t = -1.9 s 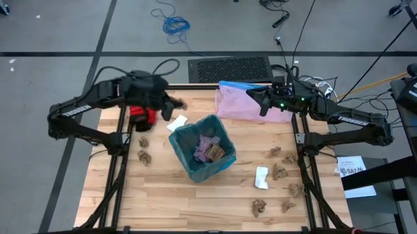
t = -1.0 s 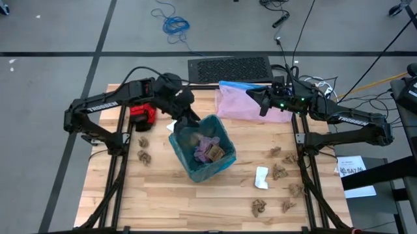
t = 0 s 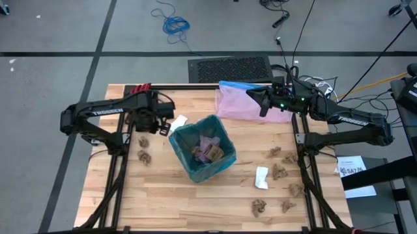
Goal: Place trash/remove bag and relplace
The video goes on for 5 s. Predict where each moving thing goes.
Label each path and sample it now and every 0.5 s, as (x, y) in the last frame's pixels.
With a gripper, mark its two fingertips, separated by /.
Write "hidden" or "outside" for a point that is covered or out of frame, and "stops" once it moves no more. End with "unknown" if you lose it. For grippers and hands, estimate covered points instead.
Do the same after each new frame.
crumpled brown paper: (143, 142) (143, 142) (143, 142) (143, 142) (143, 142) (143, 142) (143, 142) (145, 139) (159, 123) (174, 94) (187, 111)
robot's left gripper: (148, 130)/(151, 131) (143, 135)/(143, 135) (143, 138)/(143, 138) (155, 138)/(155, 138) (145, 129)/(145, 129) (144, 137)/(144, 138) (143, 138)/(145, 143) (144, 139)/(144, 139) (152, 121)/(152, 121) (164, 91)/(164, 91) (185, 115)/(185, 115)

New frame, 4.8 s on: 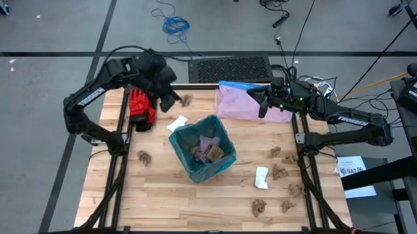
trash bin with teal liner: (203, 148) (203, 148) (203, 148) (203, 148) (203, 148) (202, 148) (201, 148) (209, 169) (214, 182) stops
crumpled brown paper: (186, 100) (189, 128) (191, 146) (192, 149) (193, 152) (193, 152) (192, 151) hidden hidden hidden hidden
robot's left gripper: (180, 100)/(180, 100) (188, 134)/(188, 134) (183, 134)/(183, 138) (161, 146)/(161, 146) (141, 156)/(141, 156) (146, 158)/(146, 160) (144, 159)/(148, 164) (142, 159)/(145, 164) (146, 162)/(146, 162) (155, 157)/(155, 157) (142, 158)/(145, 161)

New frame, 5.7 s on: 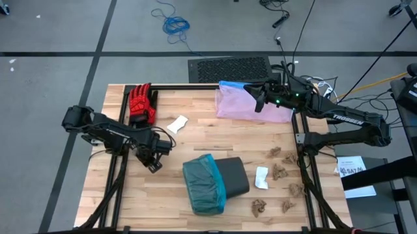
crumpled brown paper: hidden (139, 154) (139, 154) (141, 154) (147, 156) (153, 160) (164, 180) (175, 187) hidden hidden hidden
robot's left gripper: (144, 163)/(146, 165) (152, 161)/(152, 161) (143, 150)/(146, 153) (141, 156)/(147, 160) (155, 153)/(155, 153) (158, 157)/(158, 157) (165, 185)/(165, 185) (182, 186)/(182, 186) (194, 188)/(194, 188) (198, 185)/(198, 185) (198, 186)/(198, 186)
robot's right gripper: (243, 86)/(243, 86) (243, 86)/(243, 86) (243, 87)/(243, 87) (243, 87)/(243, 87) (243, 87)/(243, 87) (243, 87)/(243, 87) (242, 88)/(242, 88) (242, 90)/(242, 90) (242, 91)/(242, 91) (260, 134)/(260, 134) (261, 155)/(261, 155)

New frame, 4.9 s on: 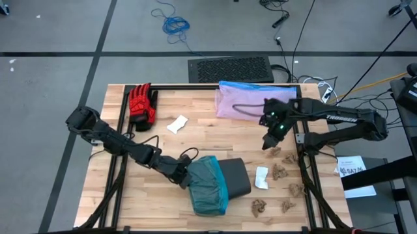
trash bin with teal liner: (217, 184) (216, 186) (207, 187) (195, 182) (201, 175) (201, 172) (195, 169) (191, 161) (194, 164) (204, 175) (212, 185)
crumpled brown paper: hidden hidden hidden (176, 192) (187, 188) (186, 184) (180, 177) hidden hidden hidden hidden
robot's left gripper: (197, 187)/(197, 187) (199, 185)/(199, 185) (199, 184)/(199, 184) (190, 171)/(190, 171) (190, 169)/(190, 169) (190, 167)/(190, 167) (191, 161)/(192, 163) (186, 152)/(188, 153) (189, 153)/(192, 154) (191, 154)/(194, 156) (193, 158)/(196, 159)
robot's right gripper: (262, 151)/(262, 151) (248, 172)/(248, 172) (239, 179)/(239, 179) (225, 171)/(225, 171) (225, 152)/(228, 150) (221, 148)/(226, 146) (221, 149)/(225, 147) (216, 150)/(220, 149) (217, 137)/(219, 135) (221, 128)/(222, 126) (226, 125)/(226, 122)

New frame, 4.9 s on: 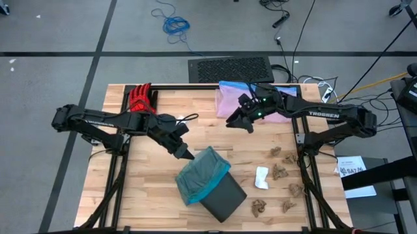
trash bin with teal liner: (211, 184) (214, 189) (216, 190) (213, 183) (205, 165) (198, 147) (193, 136) stops
crumpled brown paper: (275, 151) (275, 151) (275, 151) (275, 151) (275, 151) (275, 151) (275, 151) (275, 151) (275, 151) (275, 151) (255, 134)
robot's left gripper: (192, 156)/(194, 158) (199, 168)/(201, 170) (206, 175)/(207, 176) (197, 165)/(197, 165) (190, 144)/(190, 144) (200, 152)/(200, 153) (202, 151)/(204, 158) (200, 129)/(203, 136) (183, 79)/(189, 84) (176, 70)/(177, 71) (175, 74)/(175, 74)
robot's right gripper: (226, 125)/(226, 121) (227, 126)/(227, 122) (227, 127)/(227, 123) (227, 126)/(227, 122) (229, 123)/(229, 120) (229, 123)/(229, 120) (229, 125)/(229, 122) (253, 135)/(254, 131) (277, 152)/(281, 147) (270, 155)/(277, 150) (260, 144)/(260, 144)

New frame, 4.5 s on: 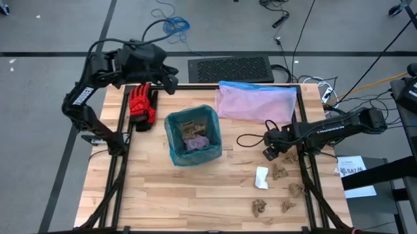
crumpled brown paper: (275, 151) (255, 134) (227, 118) (202, 126) (197, 131) stops
white paper slip: (261, 177) (261, 177) (261, 177) (261, 177) (261, 177) (261, 177) hidden hidden hidden (223, 177) (223, 177)
robot's left gripper: (176, 70)/(177, 71) (175, 74)/(175, 74) (161, 63)/(161, 63) (159, 62)/(159, 62) (158, 69)/(158, 69) (158, 69)/(158, 69) (158, 70)/(158, 70) (158, 70)/(158, 70) (156, 68)/(156, 68) stops
robot's right gripper: (270, 155)/(277, 150) (260, 144)/(260, 144) (227, 117)/(227, 117) (203, 129)/(206, 124) (222, 144)/(227, 135) (252, 180)/(257, 171) (253, 187)/(263, 182) (252, 180)/(260, 179) (243, 177)/(243, 177) (238, 153)/(238, 152) (222, 187)/(225, 179)

